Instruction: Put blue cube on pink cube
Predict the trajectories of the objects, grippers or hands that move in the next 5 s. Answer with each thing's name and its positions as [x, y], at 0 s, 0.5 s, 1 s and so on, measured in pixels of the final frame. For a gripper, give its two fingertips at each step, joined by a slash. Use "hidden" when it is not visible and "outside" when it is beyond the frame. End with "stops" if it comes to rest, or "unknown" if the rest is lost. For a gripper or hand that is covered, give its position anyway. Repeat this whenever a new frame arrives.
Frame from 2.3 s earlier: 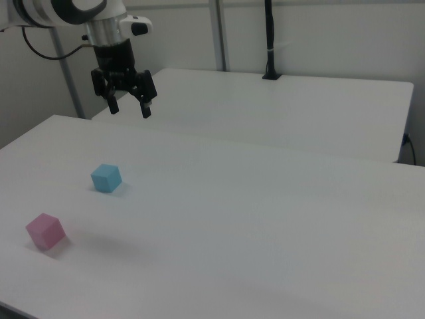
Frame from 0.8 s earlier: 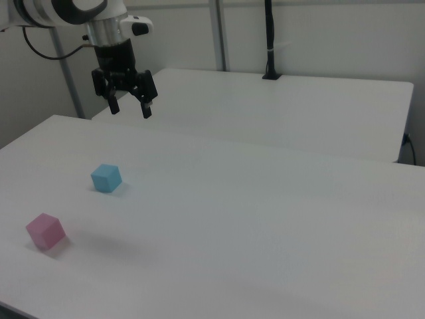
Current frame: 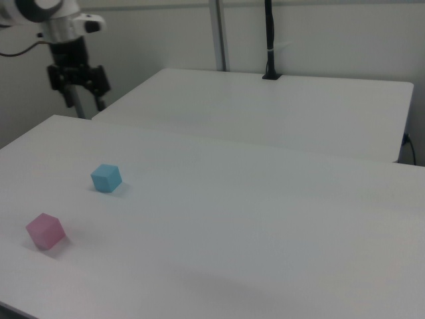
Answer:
blue cube: [106, 178] [106, 178] [106, 178] [106, 178] [105, 173] [104, 164] [103, 156] [96, 139] [88, 120] [60, 129] [27, 145]
gripper: [102, 110]/[74, 107] [84, 114]/[58, 110] [100, 140]/[76, 136] [113, 170]/[90, 166] [116, 178]/[94, 174] [115, 181]/[100, 178] [112, 163]/[98, 161] [97, 123]/[81, 121] [95, 119]/[79, 117] [79, 122]/[63, 120] [28, 144]/[9, 142]

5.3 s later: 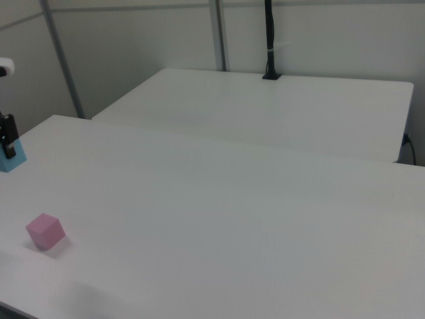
blue cube: [7, 155] [15, 174] [23, 193] [30, 210] [31, 211] [33, 213] stops
gripper: [11, 156]/outside [16, 187]/[1, 182] [31, 206]/[16, 199] [37, 212]/[21, 207] [40, 215]/[24, 210] [42, 216]/[23, 209] [46, 211]/[23, 203] [32, 174]/[8, 167] [18, 116]/outside [65, 107]/[34, 102] [121, 122]/[91, 117]

